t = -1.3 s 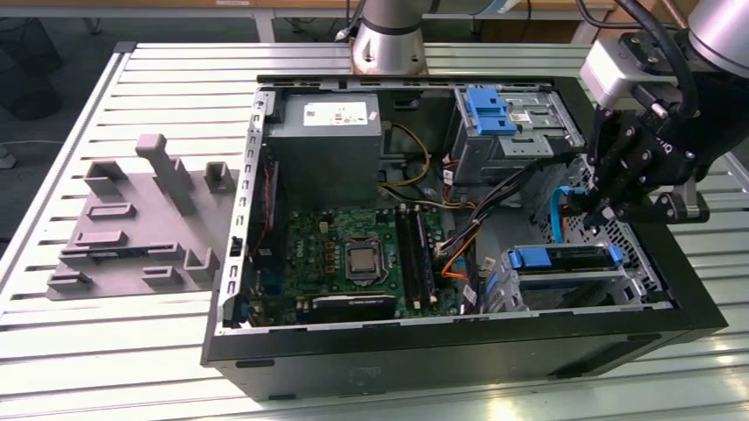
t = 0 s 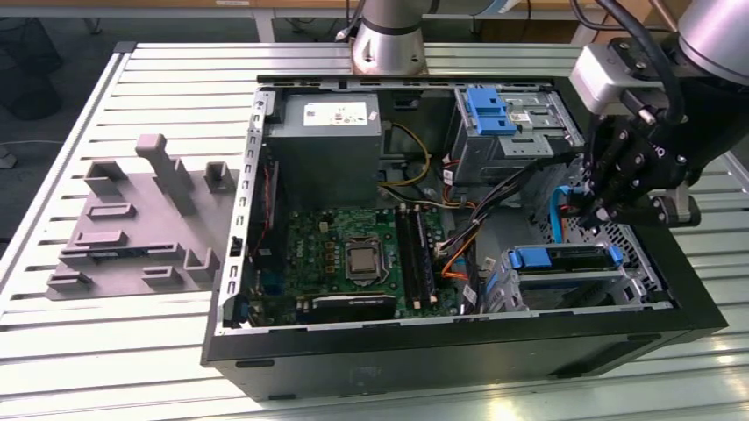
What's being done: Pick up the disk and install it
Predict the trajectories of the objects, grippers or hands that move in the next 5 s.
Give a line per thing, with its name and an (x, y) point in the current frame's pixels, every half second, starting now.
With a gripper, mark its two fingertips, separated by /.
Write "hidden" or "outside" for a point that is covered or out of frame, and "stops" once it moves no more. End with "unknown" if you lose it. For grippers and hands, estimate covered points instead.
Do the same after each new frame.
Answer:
black two-finger gripper: (573, 203)/(579, 219) (573, 205)/(578, 222) (573, 209)/(578, 226) (573, 211)/(577, 229) (573, 212)/(577, 231) (573, 214)/(577, 234) (573, 215)/(577, 235) stops

